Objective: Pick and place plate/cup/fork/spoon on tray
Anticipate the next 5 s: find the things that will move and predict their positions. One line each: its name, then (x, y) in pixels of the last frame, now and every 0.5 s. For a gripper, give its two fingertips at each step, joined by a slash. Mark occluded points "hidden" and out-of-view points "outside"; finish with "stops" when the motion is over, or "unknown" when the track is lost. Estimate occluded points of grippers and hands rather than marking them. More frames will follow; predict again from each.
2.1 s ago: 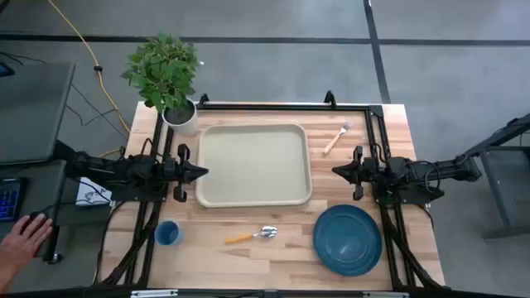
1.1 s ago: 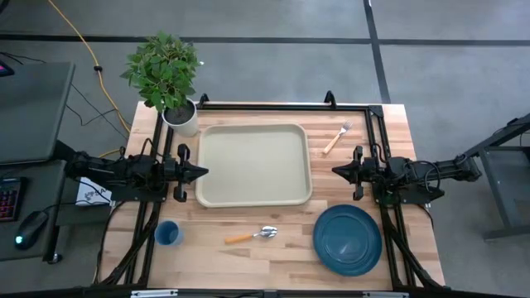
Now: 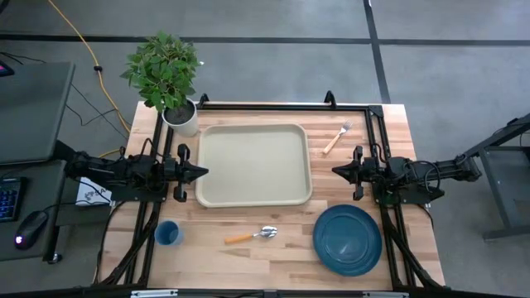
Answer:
robot's left gripper: (208, 172)/(208, 172) (208, 172)/(208, 172) (192, 145)/(192, 145) (189, 137)/(189, 137) (211, 138)/(211, 145) stops
robot's right gripper: (332, 170)/(332, 170) (332, 170)/(332, 170) (332, 170)/(332, 170) (332, 170)/(332, 170) (332, 169)/(332, 169) (369, 130)/(369, 130) (318, 159)/(318, 159) (336, 200)/(341, 194) (335, 204)/(339, 197) (346, 210)/(351, 204) (348, 211)/(352, 206)

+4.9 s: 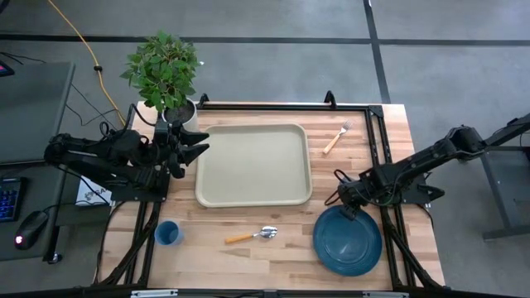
blue plate: (347, 240) (336, 243) (311, 230) (278, 190) (253, 158) stops
robot's right gripper: (348, 211)/(353, 205) (349, 213)/(349, 213) (318, 210)/(318, 210) (283, 161)/(283, 161) (284, 155)/(284, 155) (282, 159)/(282, 159) (281, 158)/(284, 158) (292, 155)/(299, 153) (322, 162)/(329, 160) (313, 163)/(313, 157) (313, 164)/(313, 158)

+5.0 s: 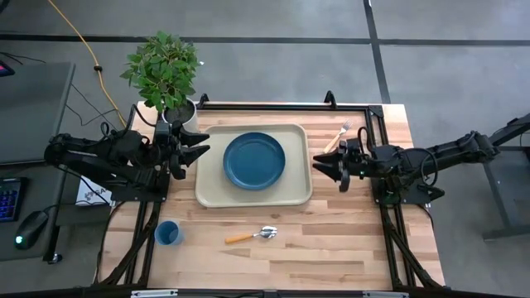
fork with peach handle: (337, 138) (337, 138) (337, 138) hidden hidden hidden hidden (252, 163) (251, 168) (250, 171) (245, 171)
robot's left gripper: (210, 136)/(210, 146) (210, 136)/(210, 146) (210, 136)/(210, 146) (210, 136)/(210, 146) (210, 136)/(210, 146) (210, 136)/(210, 146) (225, 146)/(226, 154) (247, 153)/(247, 163) (246, 149)/(245, 161) (245, 157)/(244, 162) (240, 157)/(240, 162)
robot's right gripper: (313, 164)/(313, 158) (315, 145)/(321, 144) (331, 141)/(339, 144) (328, 142)/(334, 145) (333, 147)/(335, 148) (331, 139)/(332, 139) (284, 158)/(285, 157) (258, 172)/(259, 170) (257, 179)/(258, 177) stops

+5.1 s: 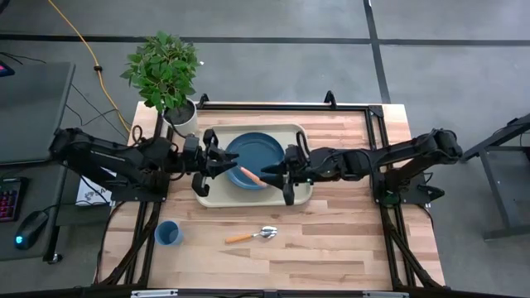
fork with peach handle: (244, 171) (225, 168) (207, 184) (212, 177) (213, 174) (209, 172) (210, 173) (212, 174) stops
robot's left gripper: (238, 156)/(237, 161) (223, 156)/(223, 159) (214, 172)/(214, 175) (218, 164)/(219, 165) (218, 158)/(220, 159) (215, 154)/(218, 155) (217, 159)/(220, 159) (216, 157)/(220, 158) (216, 149)/(222, 151) (210, 156)/(211, 157) (217, 159)/(217, 159)
robot's right gripper: (261, 178)/(262, 172) (284, 164)/(288, 155) (291, 167)/(296, 158) (291, 166)/(296, 157) stops

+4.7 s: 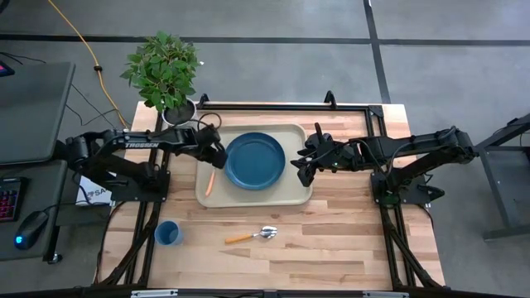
robot's left gripper: (214, 157)/(214, 157) (218, 160)/(218, 160) (221, 162)/(221, 162) (225, 163)/(225, 163) (221, 158)/(221, 158) stops

